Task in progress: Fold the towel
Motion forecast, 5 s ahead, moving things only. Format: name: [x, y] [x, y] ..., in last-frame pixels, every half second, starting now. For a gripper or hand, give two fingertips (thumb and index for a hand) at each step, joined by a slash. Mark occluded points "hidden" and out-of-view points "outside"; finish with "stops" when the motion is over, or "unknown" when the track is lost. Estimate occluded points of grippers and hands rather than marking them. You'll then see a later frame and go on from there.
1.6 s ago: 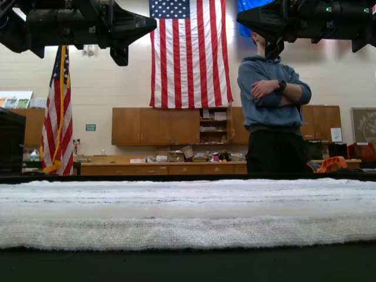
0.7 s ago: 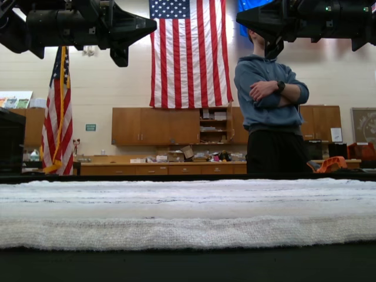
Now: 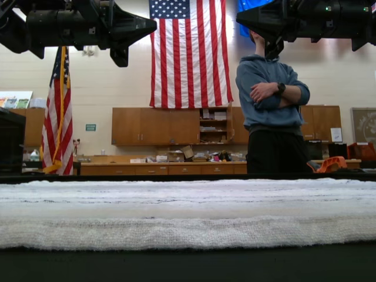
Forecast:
left gripper: [156, 26]/[156, 23] [156, 26]/[156, 23] [156, 26]/[156, 23] [156, 26]/[156, 23] [156, 26]/[156, 23] [156, 26]/[156, 23] [156, 26]/[156, 23] [156, 26]/[156, 23] [157, 27]/[156, 23] [160, 34]/[159, 30] [179, 59]/[178, 56]
human hand: [257, 83]/[251, 88] [256, 84]/[251, 88] [256, 84]/[250, 88] [256, 84]/[250, 89] [255, 85]/[249, 89] [258, 85]/[252, 89] [262, 85]/[256, 89] [265, 86]/[260, 89] [272, 87]/[267, 90] [276, 85]/[270, 89] [278, 79]/[271, 84]

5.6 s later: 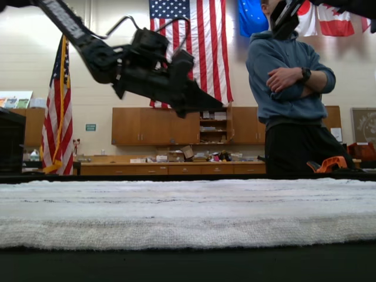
left gripper: [223, 107]/[222, 105] [265, 112]/[264, 110] [285, 132]/[284, 130] [279, 139]/[279, 137] [230, 140]/[231, 138] [158, 145]/[159, 143] [91, 152]/[93, 151] [49, 160]/[51, 160] [34, 169]/[39, 169] [41, 172]/[51, 172] [41, 176]/[57, 177]
human hand: [275, 69]/[268, 73] [287, 66]/[279, 70] [312, 75]/[305, 79] [319, 88]/[313, 92] [314, 99]/[308, 103] [322, 106]/[317, 110] [342, 109]/[336, 111] [345, 109]/[340, 112] [347, 110]/[341, 112] [361, 108]/[356, 111] outside

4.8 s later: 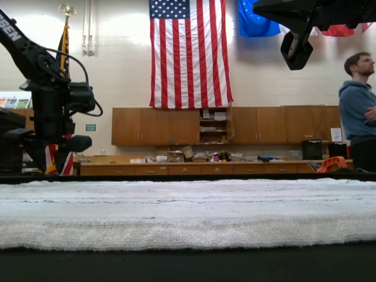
white striped towel: [188, 213] [188, 213] [188, 213] [188, 213] [187, 212] [185, 212] [182, 210] [179, 209] stops
left gripper: [44, 173]/[59, 173] [39, 179]/[55, 180] [37, 180]/[53, 182] [43, 182]/[53, 183] [54, 180]/[57, 181] [60, 175]/[63, 175] [78, 165]/[81, 165] [98, 155]/[100, 155] [124, 150]/[127, 148] [154, 145]/[157, 143] [194, 141]/[197, 139]

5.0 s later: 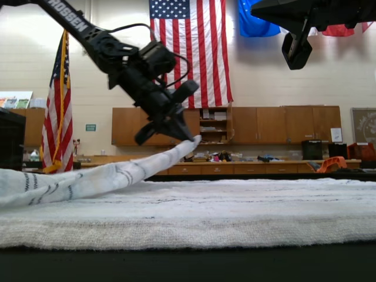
white striped towel: [179, 207] [177, 202] [177, 200] [177, 199] [178, 202] stops
left gripper: [192, 142]/[194, 140] [231, 129]/[234, 127] [240, 118]/[243, 116] [241, 117]/[244, 115] [233, 126]/[244, 116] [223, 134]/[240, 118] [191, 142]/[207, 130] [163, 143]/[176, 134] [151, 121]/[160, 107] [146, 116]/[153, 102] [146, 116]/[153, 102]
right gripper: [251, 13]/[252, 8] [250, 9]/[251, 5] [250, 7]/[251, 3] [250, 5]/[251, 1] [250, 6]/[251, 2] [252, 14]/[253, 10] [262, 74]/[261, 70] [272, 124]/[269, 120] [280, 139]/[274, 135] [288, 155]/[275, 150] [286, 168]/[274, 165]

